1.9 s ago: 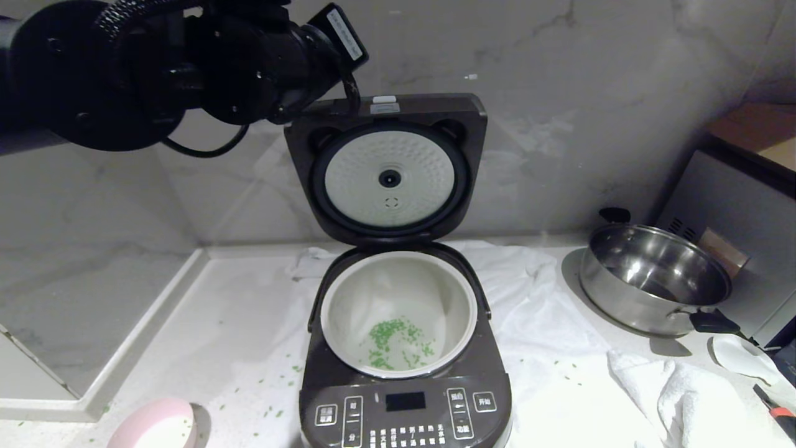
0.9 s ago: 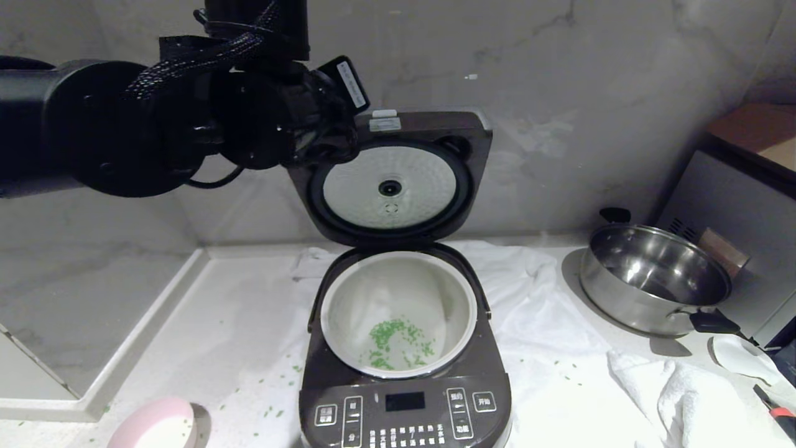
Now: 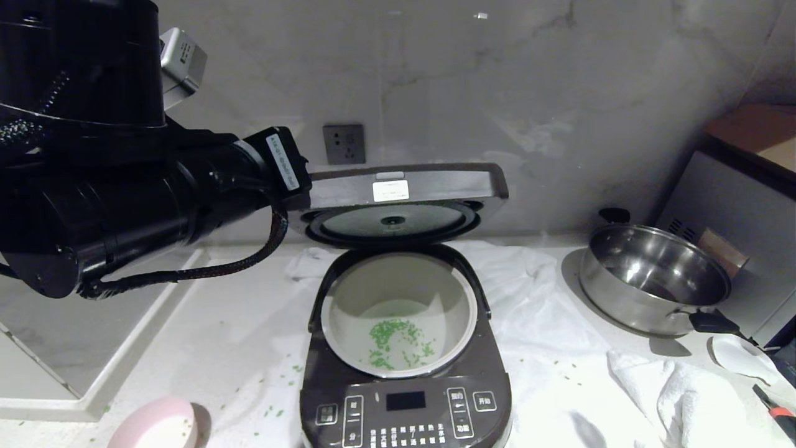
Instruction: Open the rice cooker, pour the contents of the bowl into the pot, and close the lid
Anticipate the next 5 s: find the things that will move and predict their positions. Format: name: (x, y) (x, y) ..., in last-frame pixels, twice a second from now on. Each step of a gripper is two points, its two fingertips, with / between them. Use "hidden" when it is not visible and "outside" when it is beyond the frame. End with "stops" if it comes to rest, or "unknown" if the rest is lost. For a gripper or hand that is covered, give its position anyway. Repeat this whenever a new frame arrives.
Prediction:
rice cooker lid: (392, 207) (394, 233) (398, 260) (398, 293) (399, 300) (400, 306) stops
robot's left gripper: (302, 169)/(305, 168) (318, 211)/(320, 210) (312, 254)/(315, 254) (298, 281)/(300, 281) (305, 337)/(307, 338) (324, 366)/(326, 367) (325, 373)/(327, 374) (327, 393)/(329, 394) (331, 349)/(334, 349) (320, 345)/(322, 345) (233, 326)/(235, 327)
robot's right gripper: outside (664, 110)/(664, 111) (466, 225)/(468, 225) (460, 303)/(461, 302) (481, 328)/(482, 328) (481, 340)/(482, 340) (476, 357)/(477, 357) (475, 370)/(476, 370) (480, 342)/(481, 342) (492, 336)/(493, 336) (540, 318)/(541, 318)

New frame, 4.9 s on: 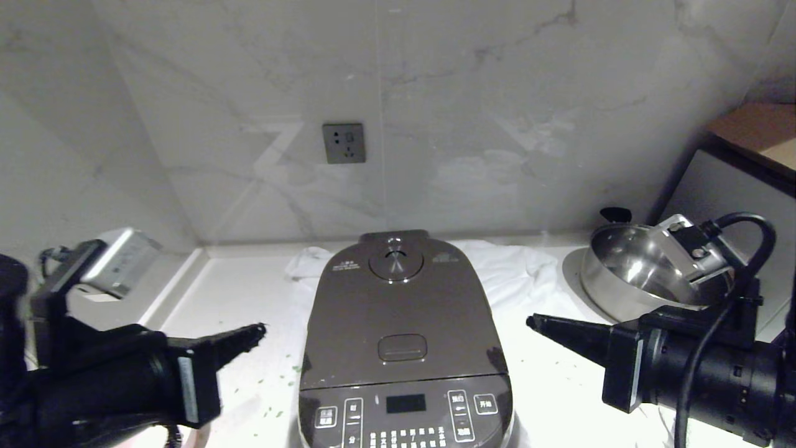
robot's left gripper: (257, 332)/(259, 333) outside outside outside outside stops
robot's right gripper: (531, 325)/(532, 324) (572, 304)/(573, 304) (581, 301)/(581, 300) (587, 368)/(588, 367) (575, 393)/(576, 392) (502, 386)/(503, 386) (472, 377)/(473, 377) (457, 376)/(458, 375) (449, 387)/(450, 387) (461, 401)/(462, 401) (479, 415)/(480, 414)

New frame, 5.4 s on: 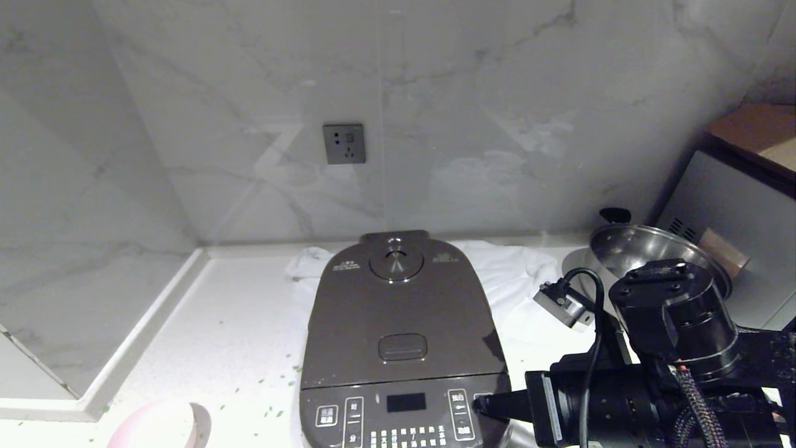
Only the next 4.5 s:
robot's right gripper: (482, 407)/(482, 406) (479, 425)/(480, 425) (485, 405)/(486, 405) (531, 310)/(532, 310) (683, 233)/(684, 233) outside outside outside outside outside

